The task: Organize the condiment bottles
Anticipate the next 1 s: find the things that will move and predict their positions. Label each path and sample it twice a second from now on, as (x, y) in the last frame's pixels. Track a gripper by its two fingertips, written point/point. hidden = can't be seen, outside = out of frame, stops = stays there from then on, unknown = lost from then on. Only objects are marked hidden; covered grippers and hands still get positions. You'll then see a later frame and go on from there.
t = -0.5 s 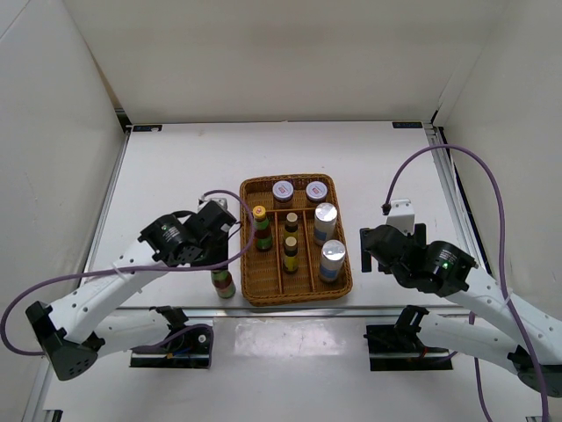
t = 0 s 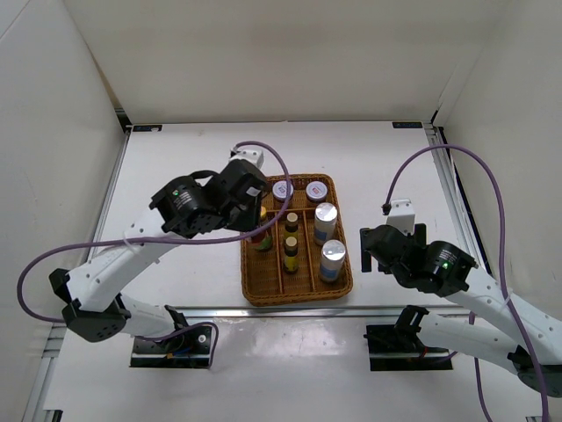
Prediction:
sauce bottle with green label: (252, 228) (256, 253) (258, 264)
robot's left gripper: (245, 219)/(259, 221) (252, 241)/(265, 244) (246, 241)/(278, 246)
robot's right gripper: (368, 255)/(404, 252) (369, 254)/(405, 252) (374, 222)/(414, 219)

